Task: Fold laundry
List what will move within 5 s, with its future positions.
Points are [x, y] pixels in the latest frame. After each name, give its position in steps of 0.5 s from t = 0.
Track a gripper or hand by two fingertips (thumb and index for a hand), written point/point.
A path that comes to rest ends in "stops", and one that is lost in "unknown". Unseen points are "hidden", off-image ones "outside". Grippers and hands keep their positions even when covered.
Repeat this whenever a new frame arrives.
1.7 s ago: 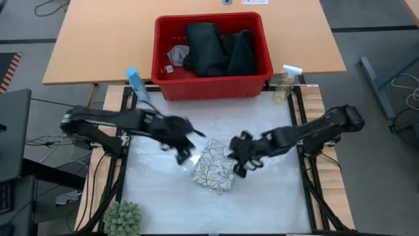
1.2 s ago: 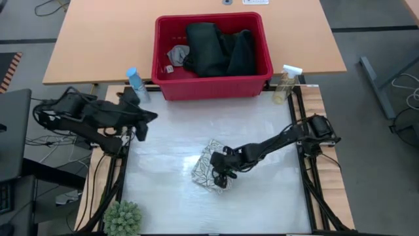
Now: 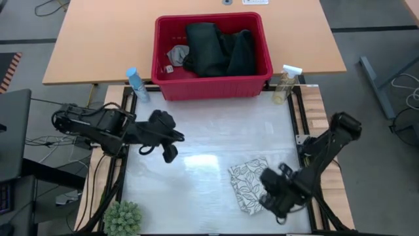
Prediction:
white leaf-patterned cloth: [255, 186] [255, 186] [261, 190] [278, 200] [283, 200] [286, 203] [289, 206] stops
robot's left gripper: [184, 136]/[184, 136] [190, 137]/[190, 137] [190, 136]/[190, 136] [192, 138]/[192, 138] [199, 137]/[199, 137] [197, 142]/[197, 142] [196, 141]/[196, 141] [197, 133]/[197, 133] [187, 111]/[187, 116] [171, 89]/[174, 97] [174, 39]/[181, 47]
robot's right gripper: [264, 183]/[264, 183] [249, 170]/[249, 170] [262, 181]/[262, 181] [284, 192]/[284, 192] [275, 192]/[275, 192] [266, 208]/[266, 208] [279, 220]/[279, 220] [280, 211]/[280, 210] [240, 178]/[242, 175] [239, 95]/[242, 91] [242, 41]/[252, 34]

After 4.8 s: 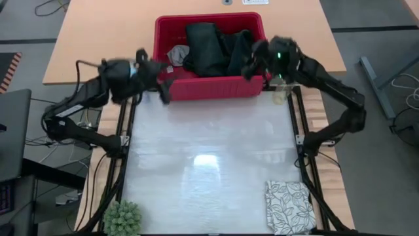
hand on the left: outside outside [174, 225]/[164, 217] [174, 225]/[164, 217] [177, 224]/[167, 216] [187, 215]/[177, 207] [199, 194]/[188, 187] [201, 183]/[189, 176] [195, 178]/[182, 173] [192, 176]/[179, 172] [190, 179]/[179, 174]
hand on the right: outside [257, 231]/[282, 208] [250, 224]/[274, 202] [251, 222]/[275, 200] [252, 223]/[275, 201] [257, 231]/[282, 208] [279, 234]/[296, 223] [287, 235]/[301, 229] stops
robot's left gripper: [174, 62]/[180, 72] [180, 37]/[187, 43] [189, 42]/[195, 47] [189, 42]/[195, 46] [192, 35]/[198, 39] [197, 32]/[204, 36] [202, 33]/[209, 36] [196, 46]/[203, 46] [193, 43]/[199, 42] [194, 44]/[200, 44] [203, 47]/[203, 47]
robot's right gripper: [240, 56]/[249, 48] [235, 47]/[244, 41] [229, 48]/[238, 42] [231, 48]/[239, 41] [231, 49]/[240, 42] [234, 48]/[242, 41] [243, 54]/[252, 47] stops

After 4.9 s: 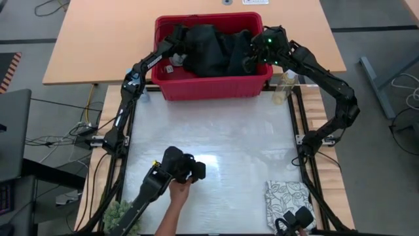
dark green trousers: [219, 52] [218, 49] [206, 39] [201, 41] [198, 42] [199, 42] [202, 44] [213, 58] [225, 73] [222, 118] [214, 136]
hand on the left: [191, 179]/[180, 174] [187, 182]/[175, 176] [161, 231]/[152, 224] outside outside outside outside outside outside outside outside
hand on the right: [287, 235]/[301, 228] [287, 235]/[302, 226] [270, 233]/[290, 214] [254, 220]/[268, 198] [246, 210]/[256, 186] [249, 205]/[260, 182] [251, 201]/[263, 179] outside outside outside outside
robot's left gripper: [202, 50]/[202, 50] [203, 24]/[203, 24] outside outside [195, 1]/[195, 1] [198, 9]/[198, 9] outside [171, 9]/[171, 9] [167, 77]/[167, 77] [213, 88]/[213, 88] [200, 100]/[200, 100]
robot's right gripper: [244, 54]/[253, 47] [245, 53]/[254, 47] [240, 58]/[248, 51] [220, 61]/[224, 50] [218, 53]/[222, 43] [220, 46]/[223, 42] [226, 11]/[226, 11] outside [252, 41]/[252, 40] [243, 109]/[243, 108] [226, 141]/[226, 140]

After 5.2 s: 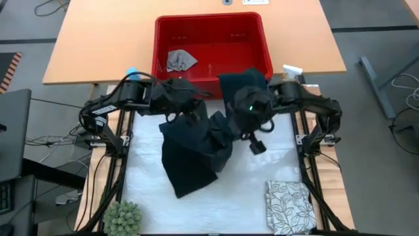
dark green trousers: [209, 136] [213, 134] [216, 131] [219, 130] [219, 130] [219, 130] [219, 130] [220, 130] [224, 126] [229, 123] [236, 123]
robot's left gripper: [200, 102]/[200, 102] [194, 102]/[194, 102] [190, 109]/[193, 113] [181, 108]/[183, 115] [175, 107]/[180, 113] [175, 108]/[180, 113] [178, 114]/[182, 120] [180, 117]/[183, 124] [179, 116]/[182, 124] [171, 112]/[175, 119] [194, 121]/[199, 127]
robot's right gripper: [229, 143]/[228, 142] [251, 127]/[250, 125] [254, 136]/[251, 128] [279, 118]/[276, 107] [257, 131]/[258, 121] [226, 141]/[224, 131] [208, 148]/[205, 139] [197, 148]/[195, 140] [195, 129]/[195, 128] [238, 108]/[238, 108] [260, 111]/[260, 110]

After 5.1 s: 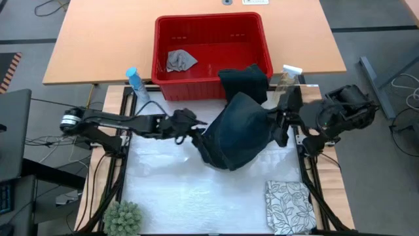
dark green trousers: [238, 123] [240, 129] [243, 135] [246, 140] [245, 138] [235, 123] [225, 123] [224, 152] [225, 156] [225, 158] [223, 160]
robot's left gripper: [200, 122]/[206, 128] [210, 123]/[214, 129] [213, 127]/[215, 134] [219, 142]/[220, 147] [217, 160]/[217, 160] [190, 123]/[190, 123] [167, 130]/[167, 130] [172, 176]/[172, 176] [169, 185]/[169, 185] [173, 204]/[173, 204] [171, 203]/[170, 205]
robot's right gripper: [260, 117]/[260, 116] [270, 145]/[270, 144] [278, 152]/[277, 151] [279, 153]/[279, 152] [280, 138]/[280, 137] [279, 101]/[279, 100] [265, 143]/[265, 142] [269, 192]/[269, 190] stops

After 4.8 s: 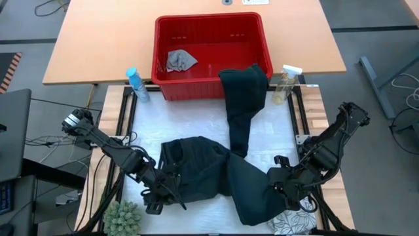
dark green trousers: [224, 159] [223, 161] [223, 160] [223, 158] [223, 157] [223, 157] [213, 152] [210, 144] [212, 142] [214, 143] [217, 143]
robot's left gripper: [174, 199]/[174, 200] [175, 211]/[171, 219] [173, 213]/[167, 223] [174, 165]/[175, 176] [171, 148]/[175, 156] [170, 155]/[175, 162] [151, 154]/[154, 158] [139, 151]/[141, 154] [144, 150]/[146, 153] [143, 153]/[145, 156] [145, 155]/[147, 158]
robot's right gripper: [271, 191]/[271, 190] [271, 191]/[271, 190] [271, 190]/[270, 189] [270, 190]/[270, 189] [269, 189]/[269, 187] [268, 188]/[268, 186] [257, 179]/[257, 178] [259, 152]/[260, 150] [258, 140]/[260, 130] [261, 167]/[263, 156] [251, 197]/[255, 187]

